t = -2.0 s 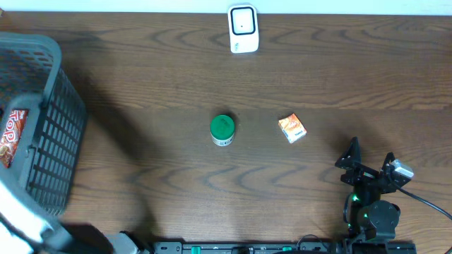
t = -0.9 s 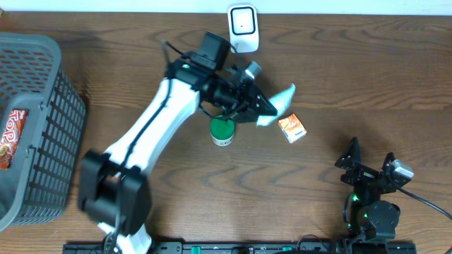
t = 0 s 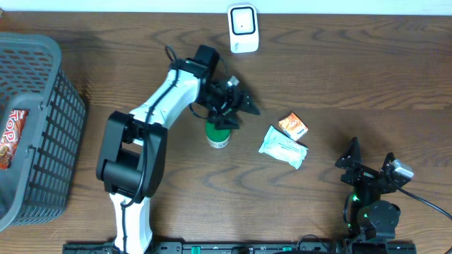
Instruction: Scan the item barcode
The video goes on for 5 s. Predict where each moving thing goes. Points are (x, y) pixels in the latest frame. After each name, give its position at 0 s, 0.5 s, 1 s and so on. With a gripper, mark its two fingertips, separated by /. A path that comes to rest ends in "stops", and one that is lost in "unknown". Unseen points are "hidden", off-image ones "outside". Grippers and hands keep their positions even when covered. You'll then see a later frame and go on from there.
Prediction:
red candy bar: (11, 138) hidden (11, 138) (11, 138) (11, 139) (10, 140) (8, 141) (28, 132) (34, 134) stops
robot's left gripper: (240, 127)/(258, 114) (187, 38)/(222, 36) outside outside (12, 136)/(38, 122) outside/(23, 128) (11, 139)/(13, 137) (23, 124)/(23, 123) outside (1, 144)/(19, 121) (26, 154)/(45, 134)

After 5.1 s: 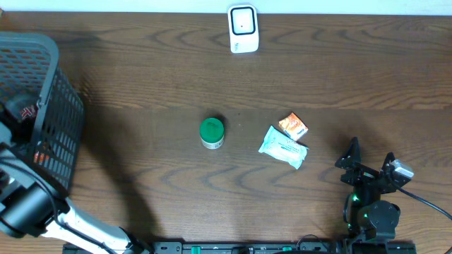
red candy bar: (34, 134) (37, 134) (23, 74) (215, 103) (251, 132) (251, 141) stops
robot's left gripper: (32, 153)/(52, 134) (43, 148)/(44, 147) outside (228, 116)/(229, 116) (254, 154)/(263, 155) (227, 53)/(262, 65) outside outside outside/(21, 157) outside/(42, 162) outside/(43, 161)
robot's right gripper: (356, 138)/(387, 152) (356, 138)/(387, 152) (356, 138)/(387, 152) (356, 138)/(387, 152) (356, 138)/(387, 152) (356, 138)/(387, 152) (356, 138)/(387, 152) (355, 138)/(387, 152) (319, 148)/(347, 151) (289, 120)/(322, 113) (222, 110)/(249, 92)

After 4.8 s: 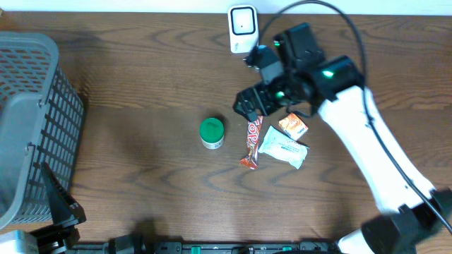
white jar with green lid: (212, 133) (212, 133) (212, 133) (213, 133) (216, 132) (220, 130) (221, 131) (221, 131) (221, 132) (220, 130) (216, 125)
robot's left gripper: outside/(42, 161) outside/(46, 158) outside/(48, 157) outside/(48, 157) outside/(48, 160) outside/(49, 160) outside/(52, 160) stops
robot's right gripper: (234, 106)/(262, 90) (202, 132)/(226, 109) (194, 130)/(219, 110) (200, 143)/(224, 128) (204, 137)/(223, 133) (208, 130)/(241, 133) (202, 127)/(234, 136) (207, 127)/(237, 139) (212, 131)/(233, 141) (207, 141)/(227, 148) (204, 139)/(222, 151)

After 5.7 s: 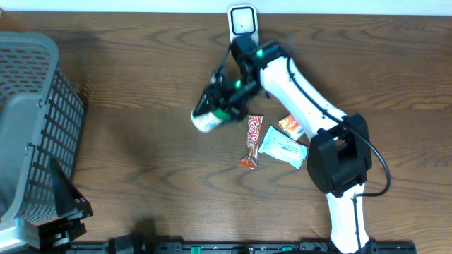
white jar with green lid: (210, 118) hidden hidden (251, 11) (314, 40) (393, 76) (424, 90) (424, 90) (412, 109) (418, 118) (428, 123)
robot's left gripper: outside/(50, 158) outside/(44, 157) outside/(40, 157) outside/(26, 160) outside/(29, 160) outside/(38, 157) outside/(38, 157) outside/(38, 157) outside/(41, 158) outside/(44, 155) outside/(44, 155)
robot's right gripper: (196, 113)/(212, 120) (228, 29)/(250, 29) (233, 5)/(254, 6) (238, 15)/(257, 13) (299, 12)/(322, 5) (407, 82)/(428, 93) (416, 87)/(433, 103) (414, 83)/(428, 100) (401, 101)/(412, 119) (404, 103)/(411, 133) (436, 107)/(441, 139)

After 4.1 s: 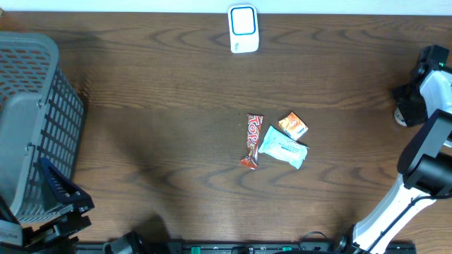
red candy bar: (251, 141) (251, 141) (251, 141) (251, 141) (251, 141) (251, 141) (253, 141) (256, 138) (240, 140) (225, 145) (239, 136)
white jar with green lid: (409, 113) (421, 119) (429, 123) stops
robot's left gripper: outside/(41, 158) outside/(44, 155) outside/(45, 155) (9, 177)/(54, 153) (22, 167)/(69, 152) (22, 167)/(70, 152) (23, 166)/(72, 152) stops
robot's right gripper: (401, 102)/(411, 123) (407, 104)/(413, 134) (445, 99)/(451, 132) (349, 66)/(375, 90) (249, 118)/(278, 120) (244, 150)/(275, 135) (241, 173)/(265, 152) (253, 154)/(260, 146) (253, 153)/(253, 153) (229, 147)/(229, 147) (256, 134)/(256, 134)

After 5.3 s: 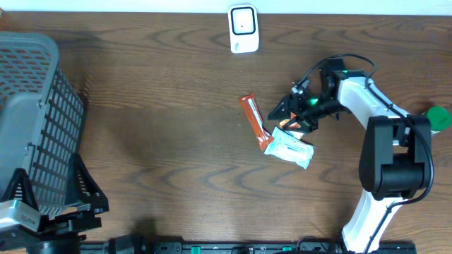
light teal wipes packet: (290, 148) (290, 148) (290, 148) (290, 148) (291, 149) (292, 150) (294, 152) (304, 147) (310, 145) (311, 146) (315, 147)
red candy bar: (256, 122) (256, 122) (254, 127) (253, 132) (256, 139) (260, 147) (259, 147) (259, 146) (258, 146) (250, 146) (242, 146)
small orange box: (294, 126) (294, 126) (294, 126) (294, 126) (294, 126) (294, 127) hidden hidden (312, 117) stops
robot's left gripper: (25, 168)/(73, 153) (24, 169)/(71, 152) (33, 162)/(77, 146) stops
robot's right gripper: (270, 116)/(283, 126) (262, 117)/(262, 117) (255, 125)/(255, 125) (255, 142)/(255, 142) (253, 123)/(271, 124) (249, 156)/(273, 155) (248, 155)/(273, 158) (266, 135)/(288, 143) (251, 145)/(273, 152) (245, 154)/(256, 160) (246, 166)/(246, 166)

